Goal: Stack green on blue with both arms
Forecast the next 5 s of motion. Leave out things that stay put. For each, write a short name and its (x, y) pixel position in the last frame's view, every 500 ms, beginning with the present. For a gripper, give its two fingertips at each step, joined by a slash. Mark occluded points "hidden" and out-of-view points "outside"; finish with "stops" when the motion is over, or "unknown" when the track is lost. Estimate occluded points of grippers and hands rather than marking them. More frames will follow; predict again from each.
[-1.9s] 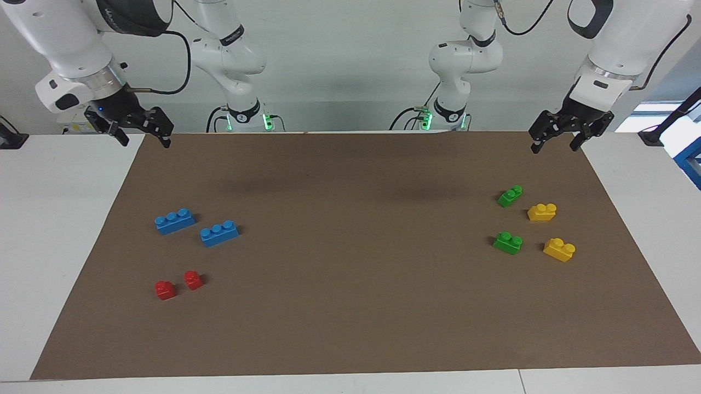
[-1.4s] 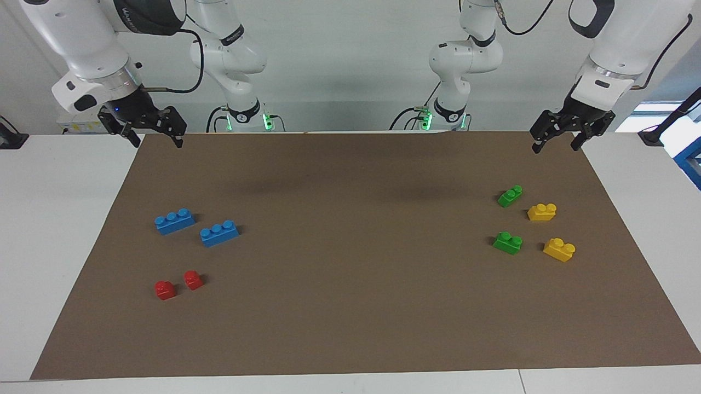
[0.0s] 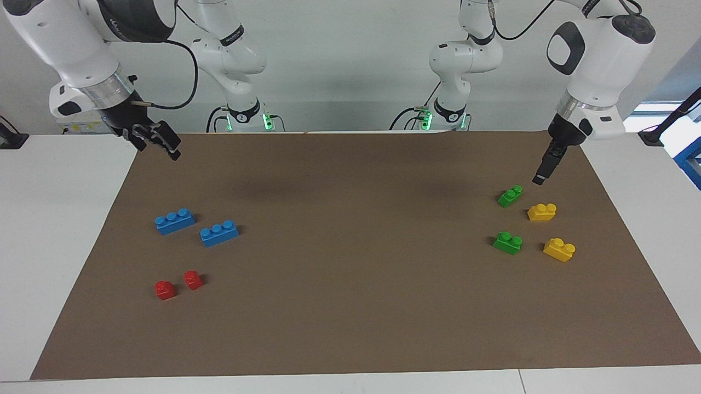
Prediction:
robot's left gripper: (530, 194)/(540, 173) (513, 219)/(524, 198) (511, 231)/(520, 209) (511, 243)/(517, 221) (508, 250)/(513, 228) (508, 252)/(512, 229) (508, 253)/(511, 230) (507, 254)/(510, 231) (509, 255)/(512, 232) (510, 252)/(511, 238) (510, 251)/(511, 242)
robot's right gripper: (153, 157)/(176, 169) (175, 182)/(180, 205) (178, 195)/(180, 222) (183, 208)/(185, 234) (200, 212)/(204, 237) (202, 213)/(207, 237) (197, 213)/(202, 237) (197, 216)/(203, 240) (202, 218)/(208, 242) (206, 220)/(211, 243) (209, 225)/(213, 242)

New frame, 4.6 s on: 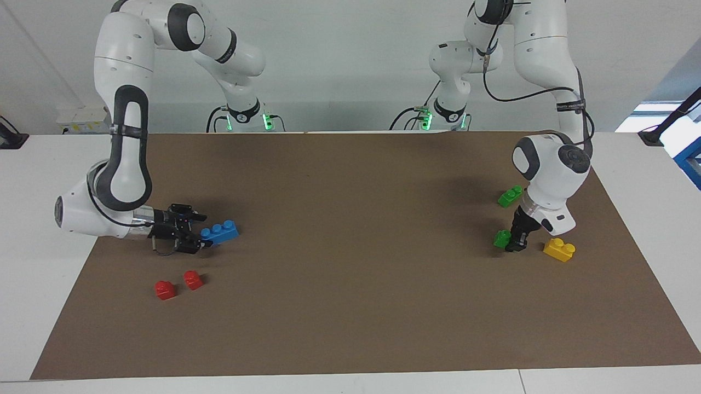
blue toy brick: (219, 233) (219, 231) (230, 230) (261, 228) (316, 229) (342, 231) (357, 230) stops
green toy brick: (507, 241) (508, 242) (511, 236) (497, 226) (461, 210) (432, 199) (400, 190) (378, 192) (372, 196) (369, 208) (367, 220)
robot's left gripper: (510, 250)/(511, 241) (511, 251)/(512, 243) (518, 246)/(518, 237) (500, 238)/(497, 228) (470, 221)/(467, 211) (432, 206)/(430, 196) (406, 200)/(404, 191) (380, 199)/(379, 190) (376, 208)/(374, 198) (370, 224)/(368, 214) (372, 229)/(370, 220)
robot's right gripper: (206, 220)/(211, 244) (211, 228)/(214, 240) (221, 231)/(224, 239) (256, 228)/(259, 237) (304, 228)/(306, 238) (340, 229)/(341, 239) (353, 227)/(354, 237) (351, 231)/(350, 241) stops

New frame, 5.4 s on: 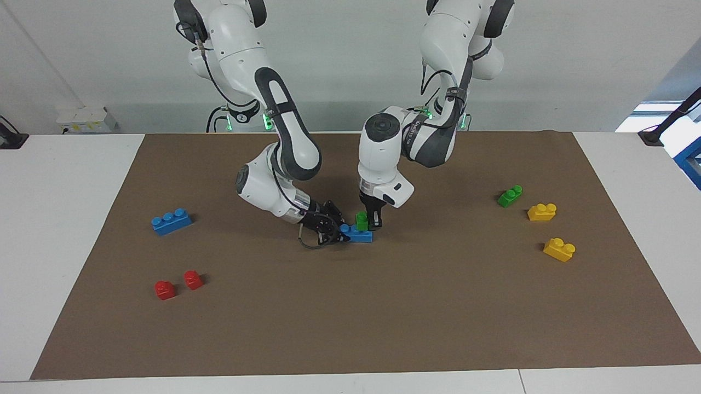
robot's left gripper: (371, 231)/(369, 222) (369, 233)/(368, 223) (368, 235)/(367, 226) (366, 235)/(365, 226) (366, 237)/(365, 228) (366, 237)/(366, 228) (367, 238)/(367, 229) (367, 238)/(367, 229) (367, 244)/(367, 220) (366, 243)/(366, 219) (403, 241)/(397, 215)
robot's right gripper: (349, 230)/(348, 239) (348, 230)/(348, 239) (348, 230)/(348, 239) (348, 230)/(348, 240) (349, 230)/(348, 240) (349, 230)/(348, 240) (349, 231)/(349, 240) (349, 231)/(348, 240) (349, 231)/(348, 240) (346, 221)/(344, 245) (339, 221)/(336, 248)

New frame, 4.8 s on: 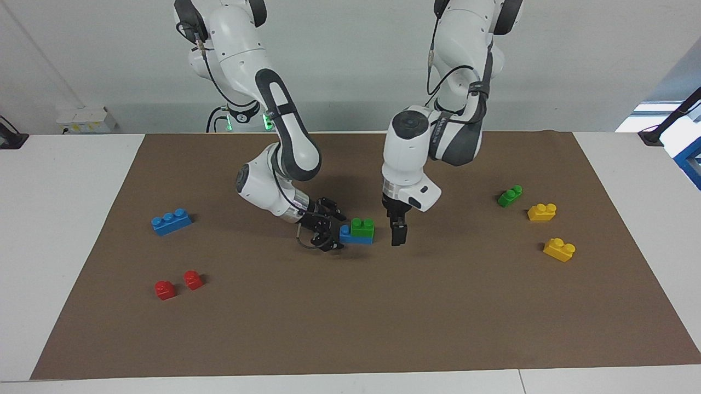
robot's left gripper: (396, 245)/(390, 219) (398, 239)/(392, 213) (402, 238)/(401, 212) (445, 229)/(455, 204) (472, 221)/(490, 199) (518, 191)/(544, 177) (525, 165)/(558, 157) (531, 146)/(565, 142) (528, 157)/(563, 151) (529, 156)/(566, 153) (520, 149)/(555, 148)
robot's right gripper: (344, 221)/(342, 246) (314, 225)/(311, 252) (288, 223)/(287, 251) (267, 214)/(270, 240) (226, 204)/(236, 226) (181, 192)/(203, 206) (149, 157)/(182, 161) (148, 134)/(185, 136) (151, 136)/(187, 138) (150, 136)/(187, 138) (146, 134)/(182, 139)

